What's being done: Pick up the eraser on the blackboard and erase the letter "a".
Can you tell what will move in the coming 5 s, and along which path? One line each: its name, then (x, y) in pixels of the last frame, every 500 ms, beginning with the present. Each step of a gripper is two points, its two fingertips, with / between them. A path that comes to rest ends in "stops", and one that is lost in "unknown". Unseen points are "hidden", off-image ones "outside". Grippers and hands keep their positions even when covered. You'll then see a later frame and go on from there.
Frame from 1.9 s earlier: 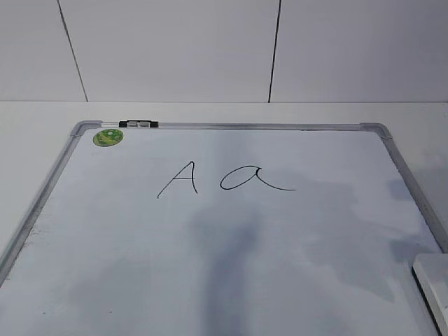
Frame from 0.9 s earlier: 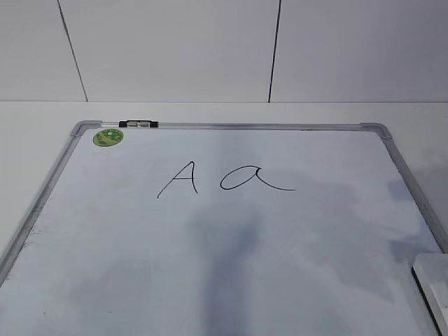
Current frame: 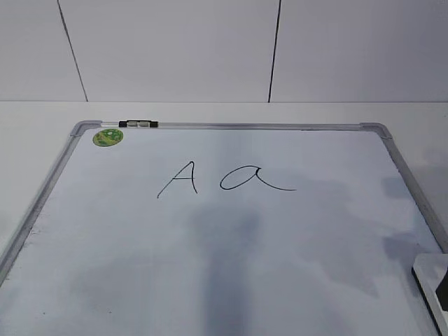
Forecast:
right gripper: (445, 309)/(447, 304) (445, 307)/(447, 303) (446, 305)/(447, 301) (442, 310)/(447, 306) (434, 310)/(447, 306) (432, 311)/(447, 306) (432, 312)/(447, 308) (433, 314)/(447, 309) (433, 313)/(447, 308) (435, 310)/(447, 305) (437, 307)/(447, 302)

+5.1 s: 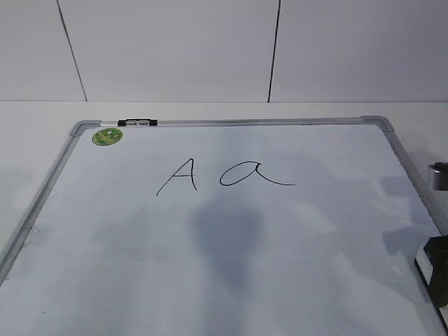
white board eraser: (447, 291) (447, 288) (447, 284) (447, 281) (447, 279) (446, 276) stops
left gripper: outside outside outside outside (16, 191)/(4, 192) (33, 196)/(13, 198) (35, 209)/(17, 210) (35, 210)/(18, 210) (35, 209)/(19, 209) (35, 209)/(21, 209) (36, 210)/(25, 211)
right gripper: (438, 306)/(447, 301) (438, 303)/(447, 299) (435, 298)/(447, 293) (437, 295)/(447, 290) (436, 293)/(447, 288) (433, 289)/(447, 284) (432, 287)/(447, 282) stops

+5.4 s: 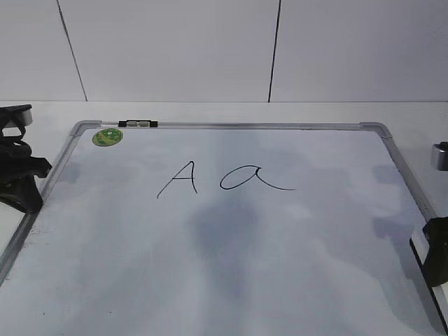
white board eraser: (446, 272) (404, 240) (363, 207) (326, 181) (310, 180) (267, 182) (239, 187) (249, 183) (275, 173) (257, 180) (264, 175)
right gripper: (432, 286)/(447, 281) (387, 248)/(414, 242) (342, 211)/(380, 204) (304, 181)/(349, 173) (288, 182)/(329, 172) (245, 187)/(284, 171) (218, 193)/(257, 174) (228, 188)/(268, 172) (254, 175)/(293, 162) (236, 184)/(275, 167) (242, 180)/(283, 161)

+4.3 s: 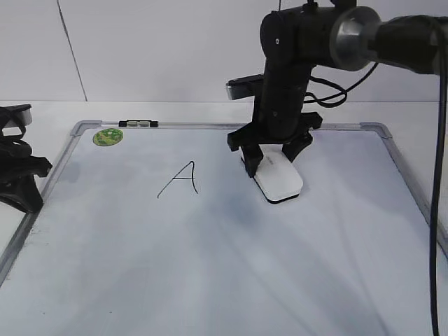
white board eraser: (272, 174) (241, 187) (294, 159) (346, 132) (377, 151) (402, 182) (413, 194) (408, 203) (406, 207) stops
left gripper: (37, 211)/(27, 212) (37, 211)/(27, 212) (37, 211)/(27, 212) (37, 211)/(27, 212) (37, 211)/(28, 212) (38, 211)/(28, 212) (38, 211)/(28, 212) (38, 211)/(28, 212) (38, 211)/(28, 212) (40, 197)/(23, 198) (34, 160)/(9, 160)
right gripper: (251, 176)/(290, 162) (220, 193)/(259, 173) (271, 163)/(314, 146) (322, 134)/(369, 119) (352, 153)/(402, 142) (376, 183)/(428, 177) (387, 196)/(440, 190) (382, 201)/(433, 198) (387, 190)/(440, 188) (399, 176)/(447, 174) (410, 169)/(447, 167)

